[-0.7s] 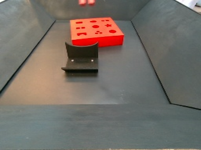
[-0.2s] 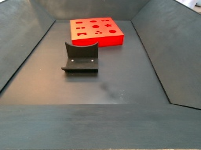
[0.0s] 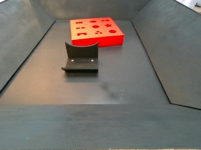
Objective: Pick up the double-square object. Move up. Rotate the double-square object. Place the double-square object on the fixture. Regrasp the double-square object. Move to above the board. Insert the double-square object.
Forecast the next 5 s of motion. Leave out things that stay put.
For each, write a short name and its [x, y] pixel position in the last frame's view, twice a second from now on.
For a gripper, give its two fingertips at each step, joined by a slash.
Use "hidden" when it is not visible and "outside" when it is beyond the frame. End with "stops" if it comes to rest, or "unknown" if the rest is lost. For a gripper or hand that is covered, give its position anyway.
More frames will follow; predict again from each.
red double-square object: hidden hidden hidden hidden hidden [79, 4] [74, 8] [73, 13] [76, 14] [79, 16] [80, 17]
gripper: outside outside outside outside outside outside [69, 2]/[79, 3] [70, 12]/[79, 13] [78, 14]/[86, 14] stops

